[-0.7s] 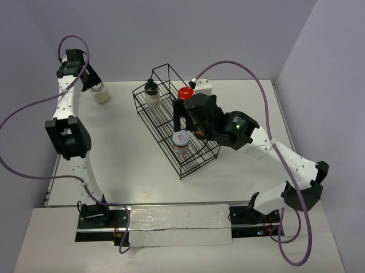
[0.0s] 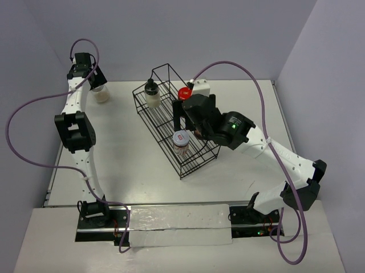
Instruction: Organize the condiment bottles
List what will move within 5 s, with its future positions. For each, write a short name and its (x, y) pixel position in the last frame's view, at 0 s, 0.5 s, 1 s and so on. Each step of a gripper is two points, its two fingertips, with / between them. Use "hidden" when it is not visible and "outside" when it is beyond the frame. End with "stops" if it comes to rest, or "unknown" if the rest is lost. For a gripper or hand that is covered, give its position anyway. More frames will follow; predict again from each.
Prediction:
clear jar of pale powder with silver lid: (100, 93) (100, 93) (100, 93) (101, 93) (101, 93) (101, 92) (102, 96) (105, 91) (126, 94) (148, 106) (160, 114)
robot's left gripper: (86, 92)/(102, 84) (91, 91)/(106, 84) (89, 89)/(105, 82) (90, 91)/(105, 85) (89, 90)/(103, 84) (91, 89)/(103, 84) (94, 92)/(106, 87) (92, 83)/(107, 78) (114, 84)/(131, 80) (138, 98)/(155, 97) (152, 108)/(169, 107)
robot's right gripper: (176, 118)/(200, 114) (176, 118)/(200, 114) (176, 119)/(199, 115) (177, 118)/(200, 114) (177, 119)/(200, 115) (176, 119)/(199, 114) (176, 119)/(199, 115) (180, 116)/(203, 114) (194, 117)/(217, 117) (199, 118)/(223, 119) (198, 120)/(222, 121)

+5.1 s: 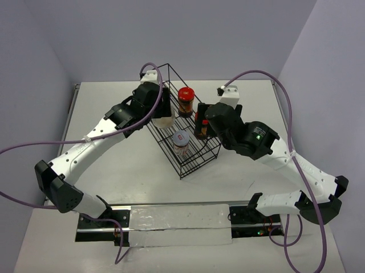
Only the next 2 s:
robot's left gripper: (153, 107)/(170, 107) (157, 110)/(173, 109) (156, 110)/(176, 110) (144, 97)/(167, 96) (82, 99)/(104, 89)
robot's right gripper: (198, 120)/(222, 121) (198, 121)/(222, 122) (199, 121)/(222, 121) (229, 112)/(252, 120) (244, 122)/(264, 133)

